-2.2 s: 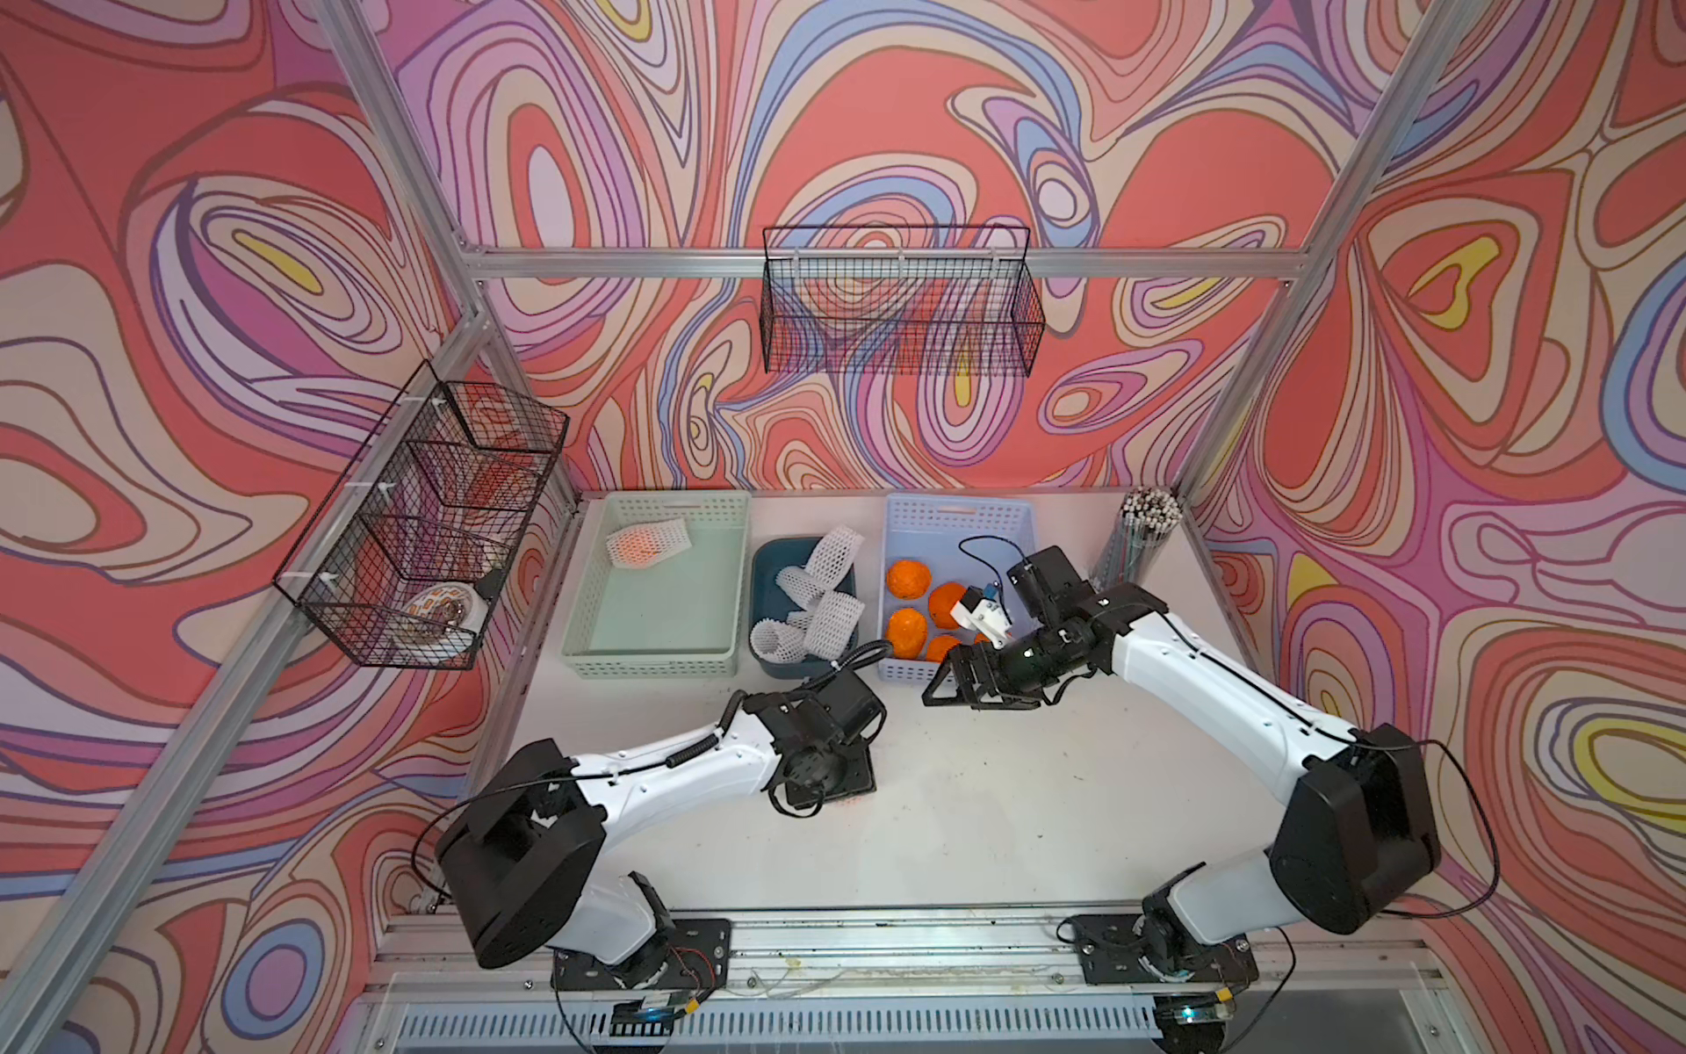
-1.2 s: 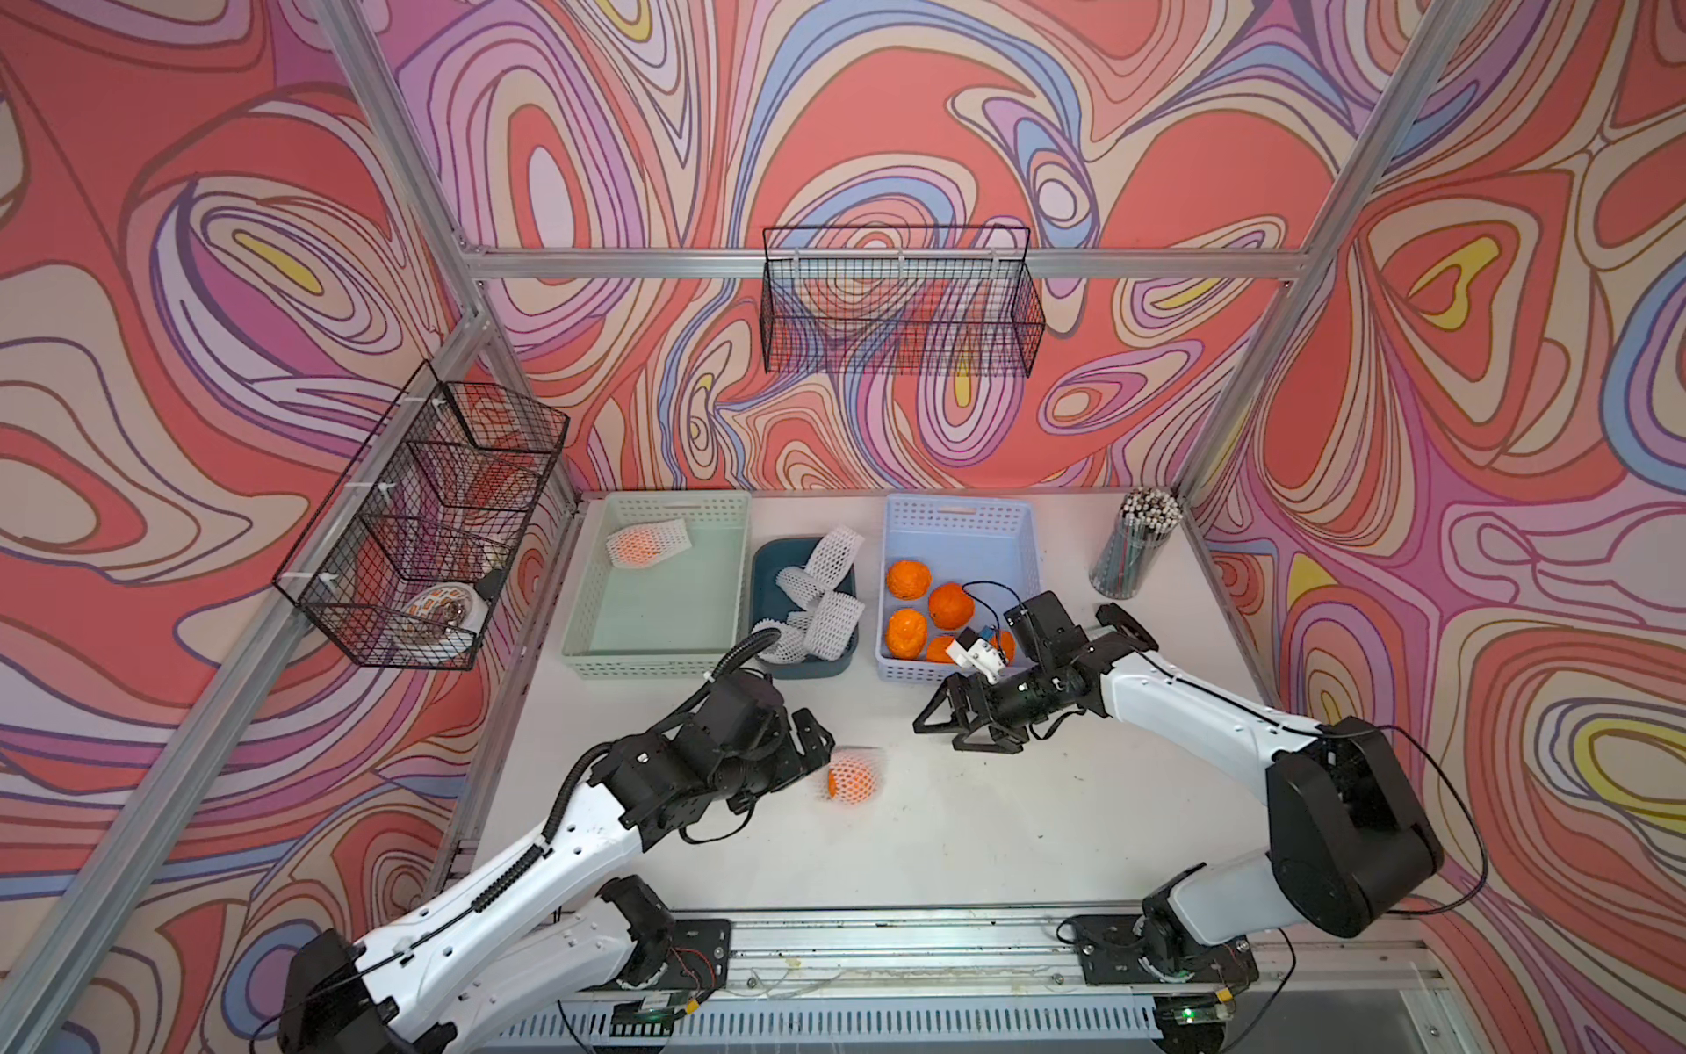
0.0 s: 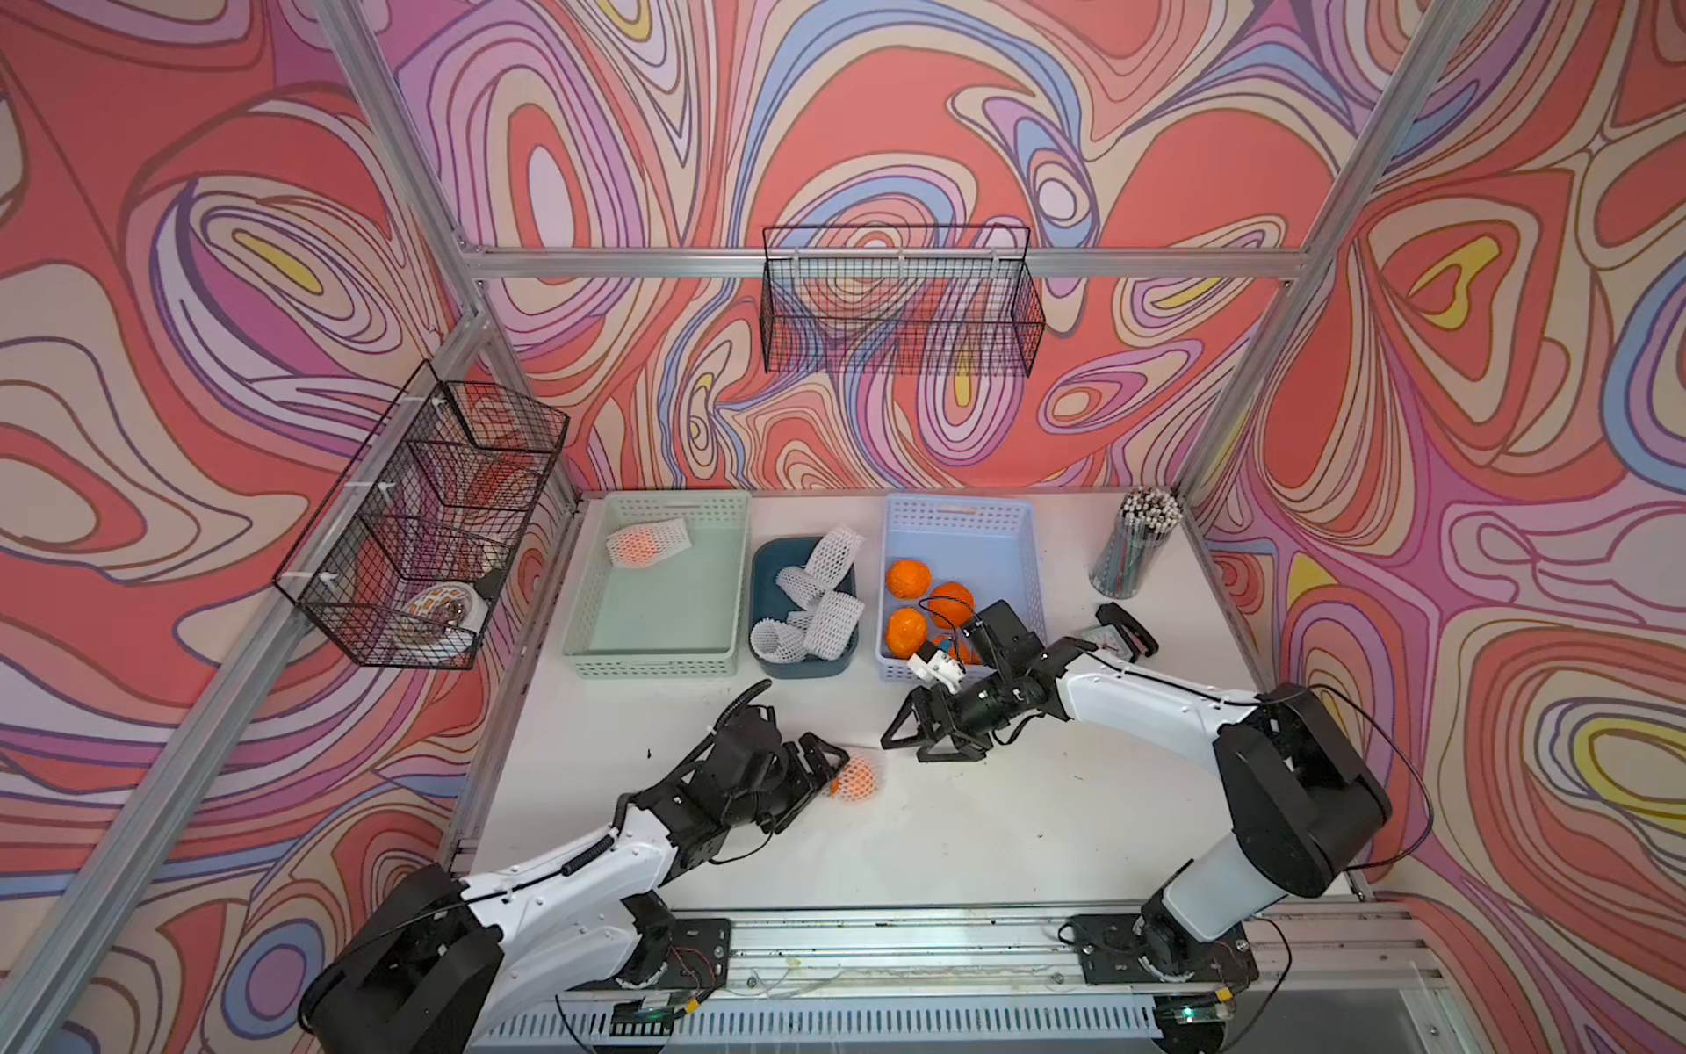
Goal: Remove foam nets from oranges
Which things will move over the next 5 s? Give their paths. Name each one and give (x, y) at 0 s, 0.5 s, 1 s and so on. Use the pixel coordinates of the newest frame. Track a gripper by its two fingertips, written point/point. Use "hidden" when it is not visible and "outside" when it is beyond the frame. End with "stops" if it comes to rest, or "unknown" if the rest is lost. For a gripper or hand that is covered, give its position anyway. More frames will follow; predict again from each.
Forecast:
robot's left gripper: (812, 791)/(846, 757) (821, 782)/(849, 753) (831, 777)/(844, 763) (845, 762)/(847, 759) (855, 752)/(856, 750) (841, 761)/(854, 744) (800, 772)/(824, 742) (801, 782)/(826, 749) (812, 771)/(830, 748) (825, 766)/(836, 753) (844, 744)/(846, 742)
robot's right gripper: (884, 745)/(918, 759) (878, 749)/(912, 762) (866, 755)/(895, 764) (864, 758)/(891, 765) (857, 773)/(889, 768) (851, 773)/(887, 759) (845, 767)/(884, 750) (839, 769)/(880, 751) (845, 773)/(886, 755) (847, 766)/(881, 753) (853, 760)/(885, 748)

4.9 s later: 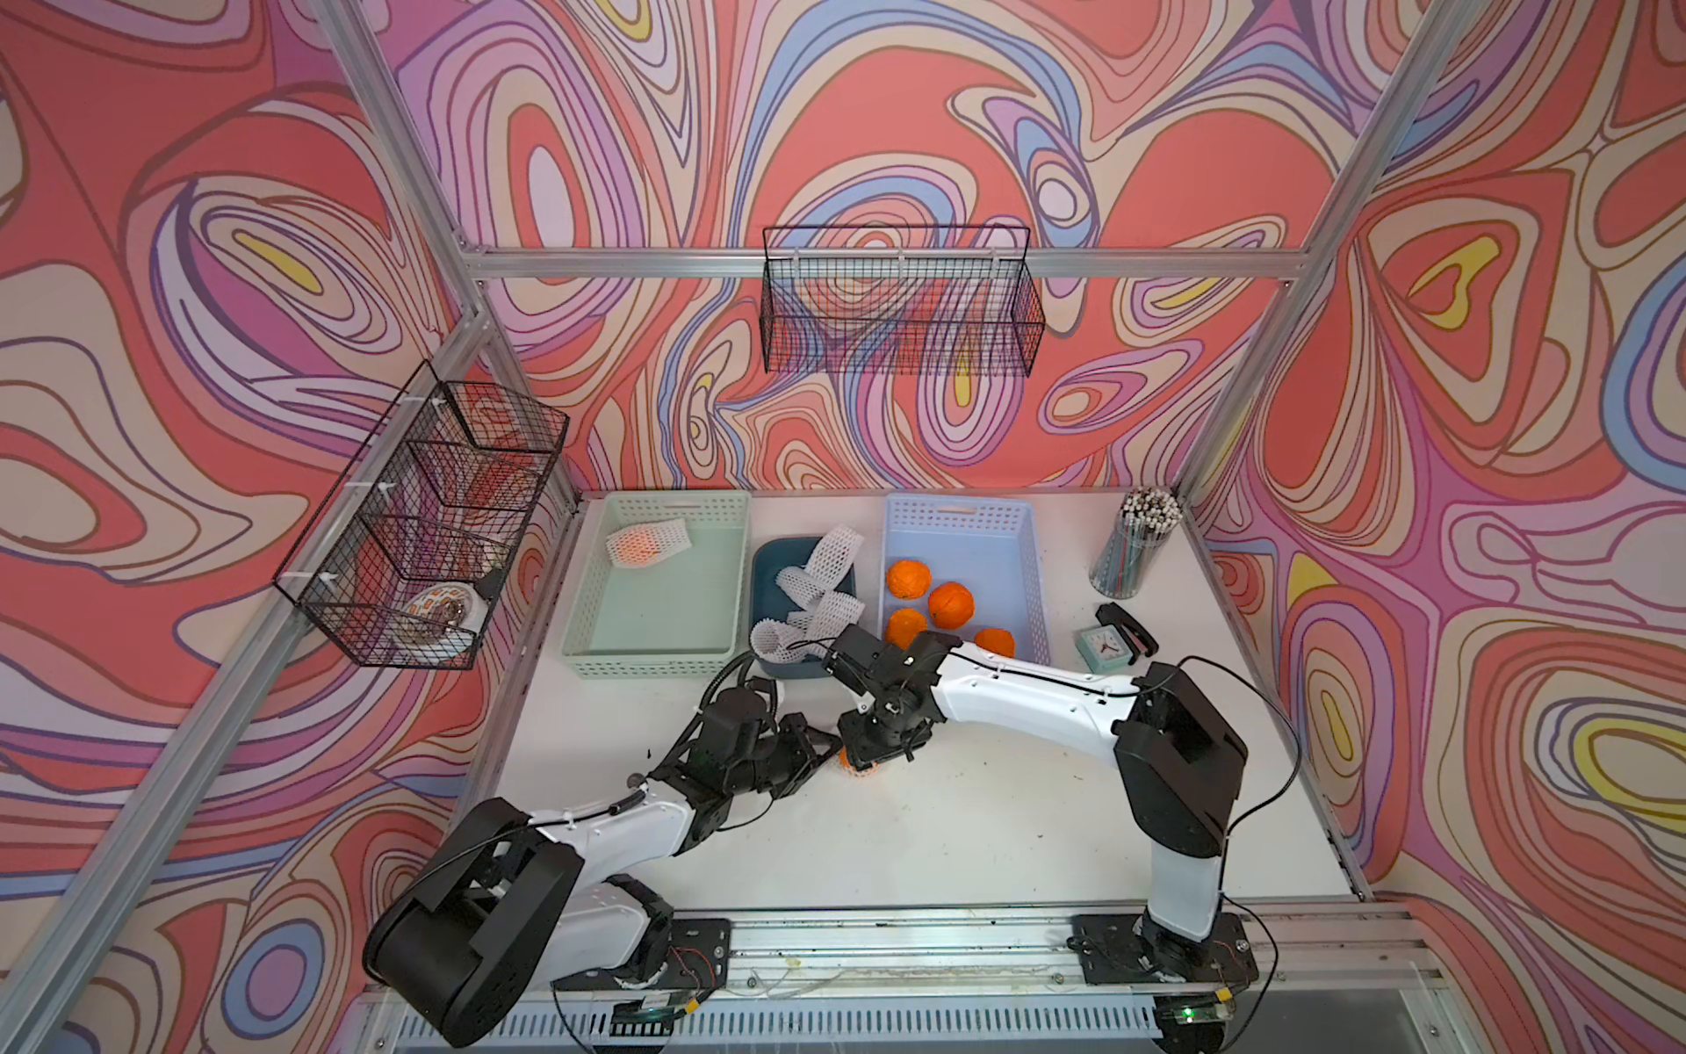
robot's right gripper: (851, 760)/(883, 748) (863, 759)/(895, 747) (862, 741)/(898, 731) (864, 735)/(895, 729) (863, 734)/(888, 730) (865, 735)/(883, 731) (861, 730)/(872, 729) (852, 728)/(858, 728) (852, 722)/(856, 722) (854, 725)/(859, 725) (848, 734)/(871, 736)

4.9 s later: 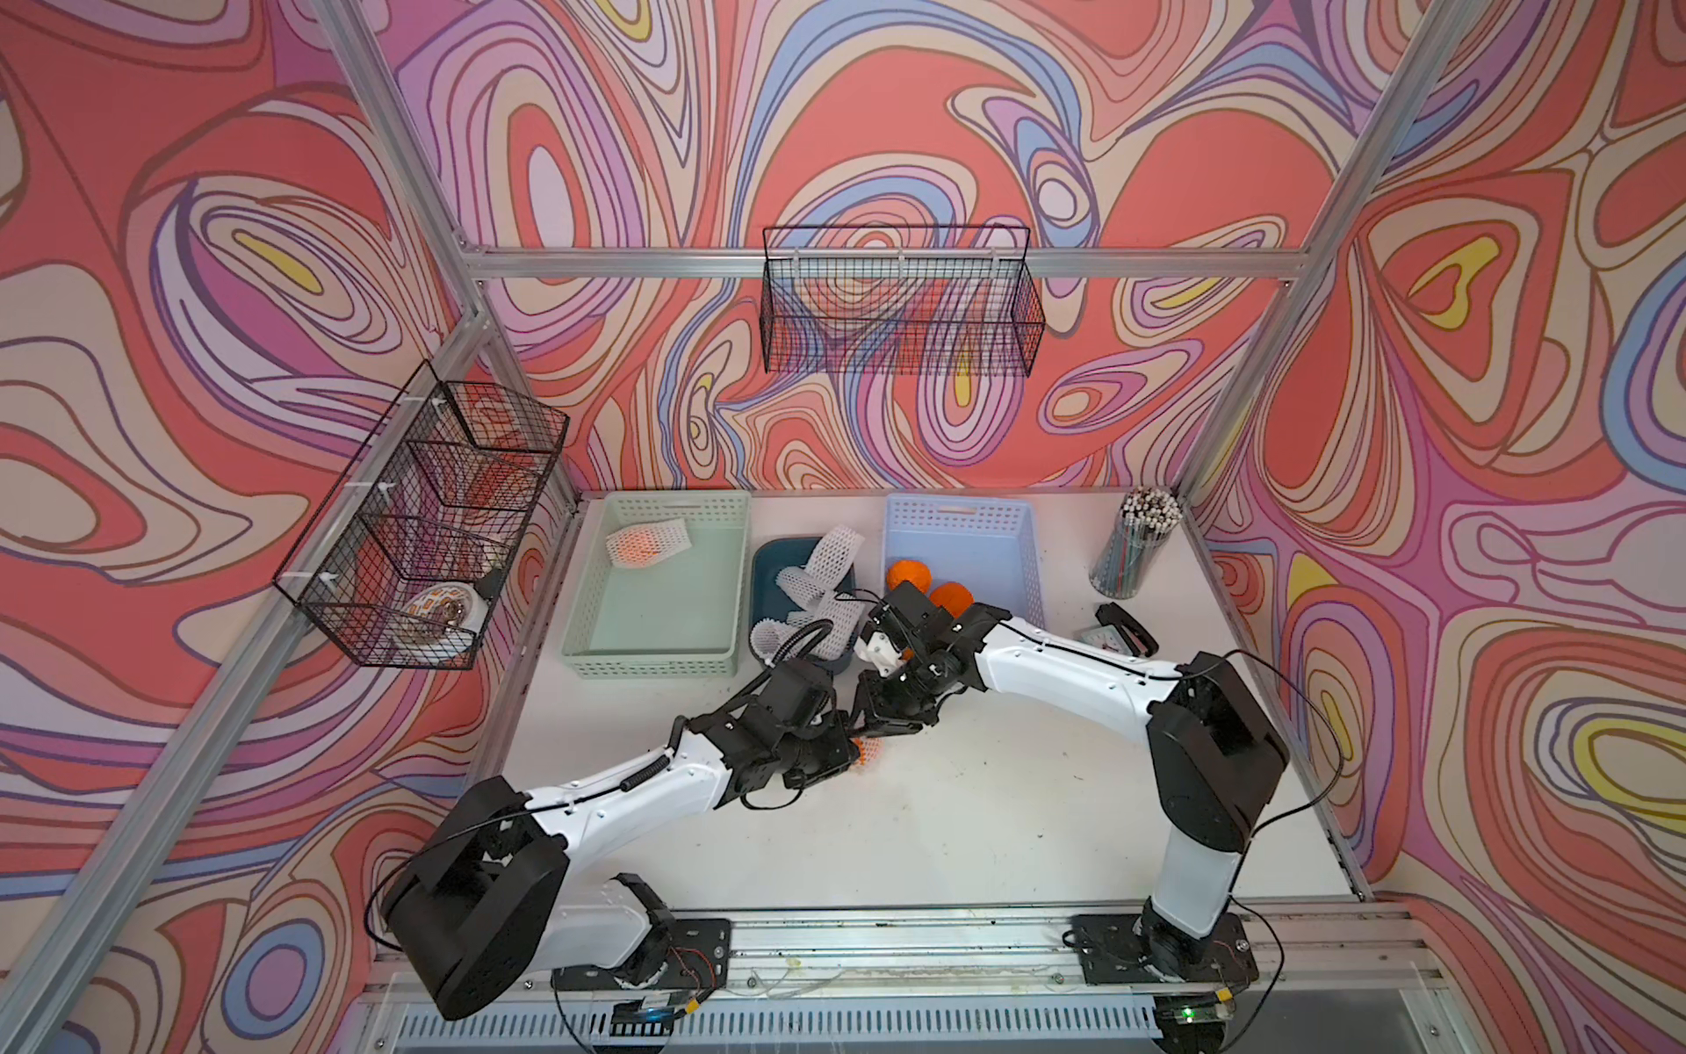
robot's left gripper: (857, 753)/(858, 753) (861, 742)/(862, 742) (873, 744)/(873, 744) (880, 745)/(880, 744) (876, 744)/(880, 742) (828, 731)/(856, 716) (806, 746)/(840, 745) (824, 741)/(855, 762) (835, 738)/(861, 767) (845, 739)/(868, 767) (862, 745)/(871, 757)

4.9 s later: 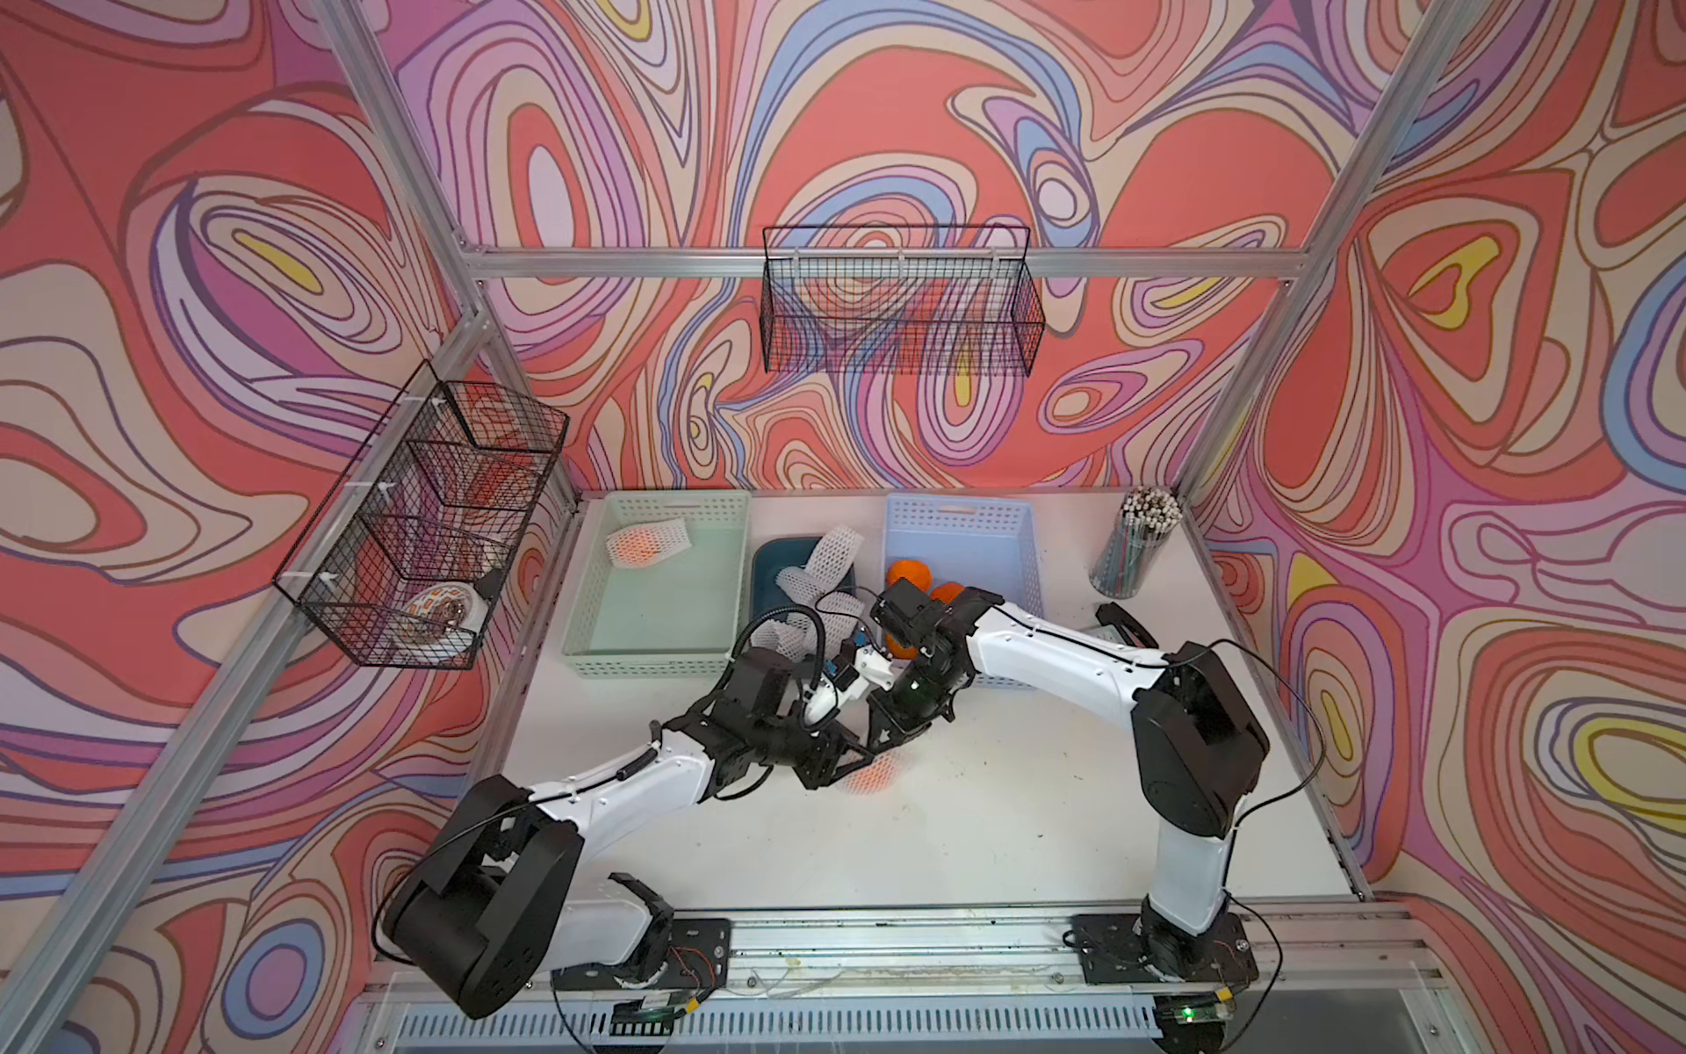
robot's left gripper: (860, 744)/(872, 759) (864, 751)/(867, 754) (860, 756)/(861, 756) (856, 754)/(857, 754) (859, 778)/(860, 778) (860, 782)/(861, 783) (861, 782)/(862, 783) (859, 779)/(860, 780) (868, 774)/(869, 775) (874, 756)/(877, 758) (845, 739)/(873, 752)
robot's right gripper: (870, 752)/(874, 750) (871, 747)/(886, 740) (868, 727)/(905, 725) (864, 746)/(903, 755) (856, 742)/(895, 758) (859, 745)/(900, 763) (850, 753)/(890, 769) (860, 766)/(878, 772) (864, 763)/(865, 763) (864, 746)/(865, 747) (867, 748)/(868, 748)

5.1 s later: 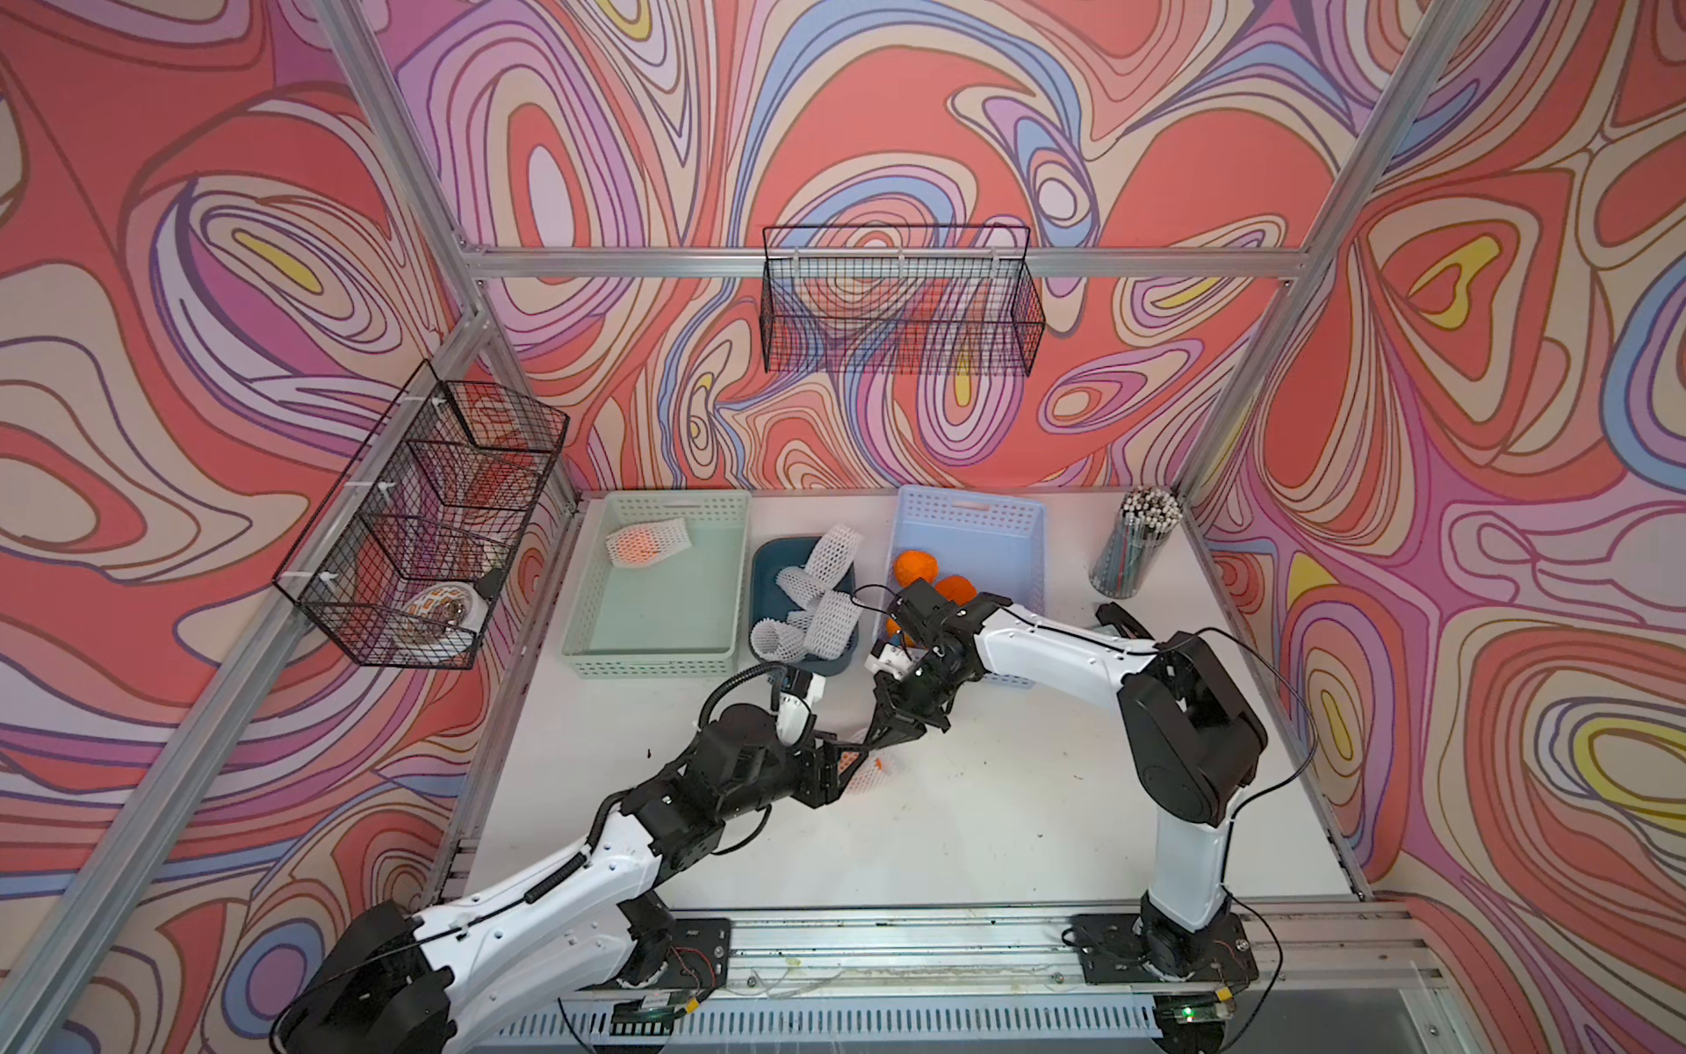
white foam net: (861, 759) (859, 756) (864, 756) (873, 754) (875, 753) (874, 737) (857, 680) (817, 634) (800, 614) (799, 600) (787, 593)
robot's left gripper: (838, 740)/(867, 752) (832, 769)/(866, 792) (848, 763)/(882, 791) (864, 752)/(870, 756) (864, 743)/(866, 744) (864, 732)/(866, 732) (854, 693)/(855, 693) (804, 615)/(806, 615) (794, 600)/(796, 600) (781, 589)/(806, 587) (758, 565)/(819, 560)
robot's right gripper: (867, 748)/(868, 749) (867, 748)/(868, 749) (864, 747)/(865, 748) (863, 744)/(865, 745) (855, 730)/(875, 738) (870, 727)/(896, 732) (874, 711)/(910, 713) (875, 711)/(914, 713) (874, 713)/(913, 716) (874, 722)/(912, 726) (859, 748)/(900, 749)

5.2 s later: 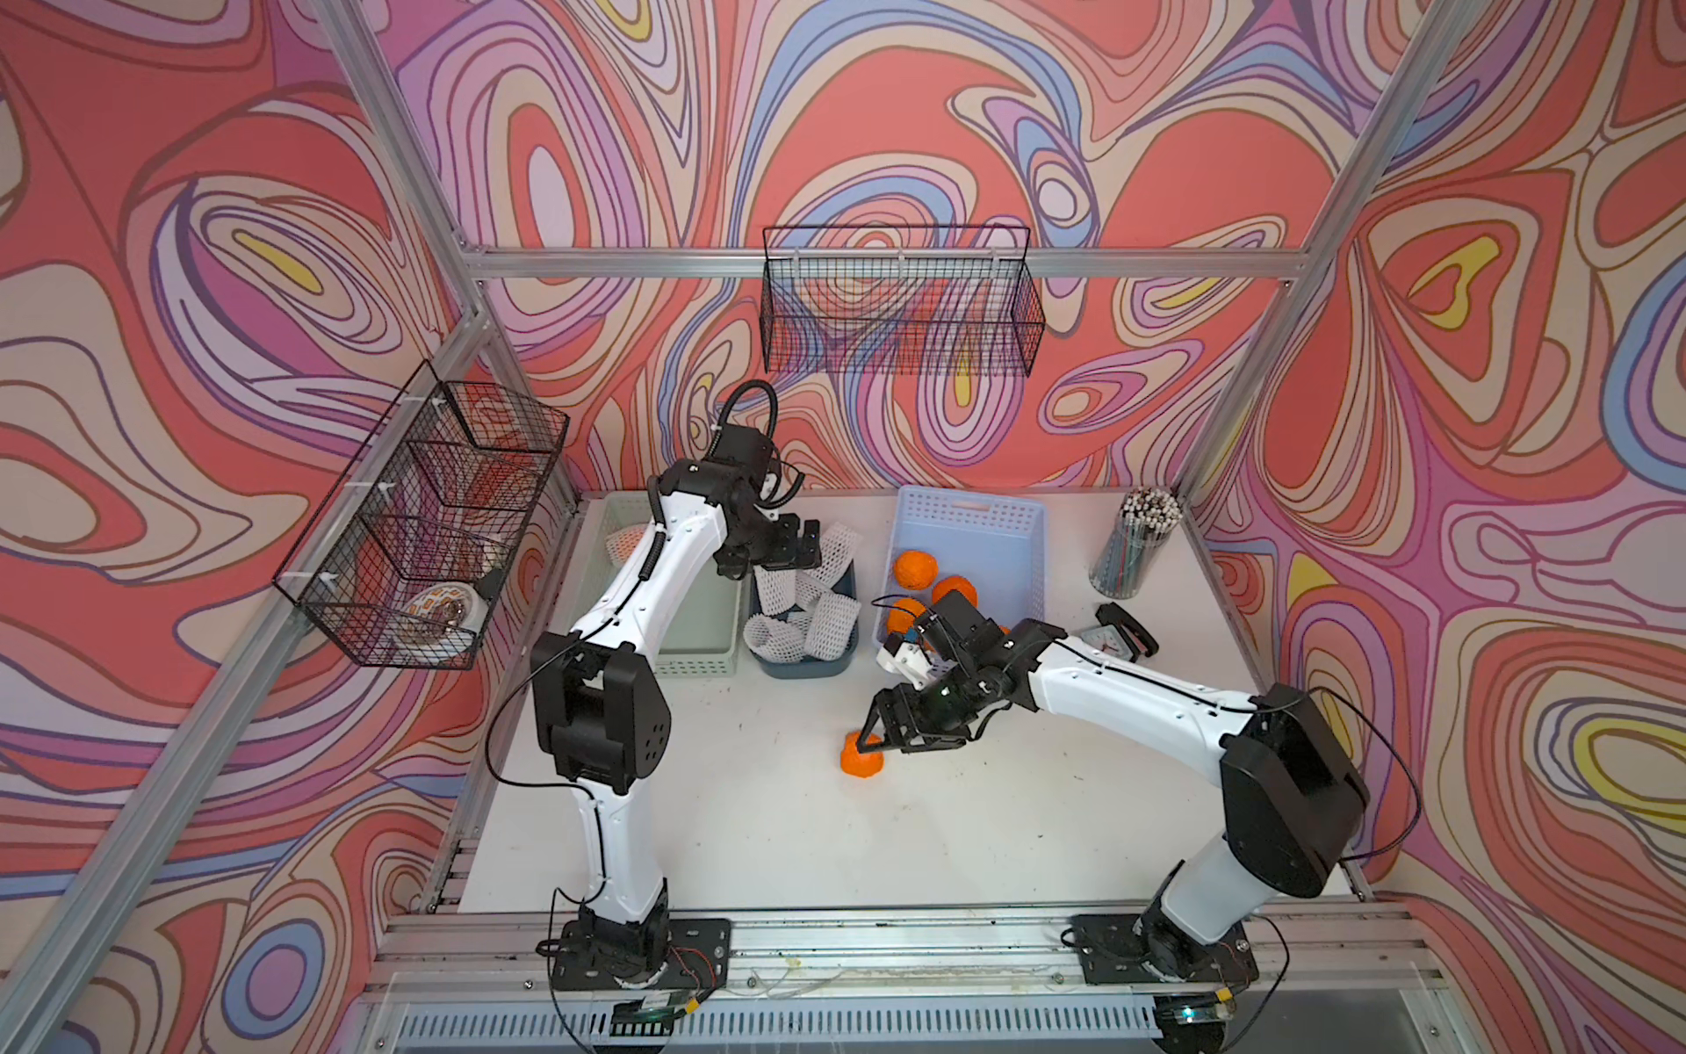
orange: (861, 754) (861, 754) (861, 754) (861, 754) (861, 754) (861, 754) (863, 750) (895, 699) (980, 585) (991, 564) (991, 581)
robot's left gripper: (760, 567)/(821, 561) (762, 578)/(823, 575) (747, 576)/(808, 590) (746, 576)/(811, 584) (729, 561)/(799, 559) (684, 608)/(759, 601) (672, 619)/(749, 611) (676, 612)/(752, 603) (685, 592)/(760, 582) (674, 601)/(744, 580) (650, 599)/(706, 558)
robot's right gripper: (859, 748)/(901, 749) (861, 747)/(903, 749) (862, 746)/(905, 747) (857, 742)/(900, 742) (843, 758)/(888, 755) (837, 763)/(880, 757) (846, 762)/(881, 756) (853, 710)/(886, 705) (965, 581)/(996, 587) (979, 565)/(1008, 572) (969, 576)/(1015, 590)

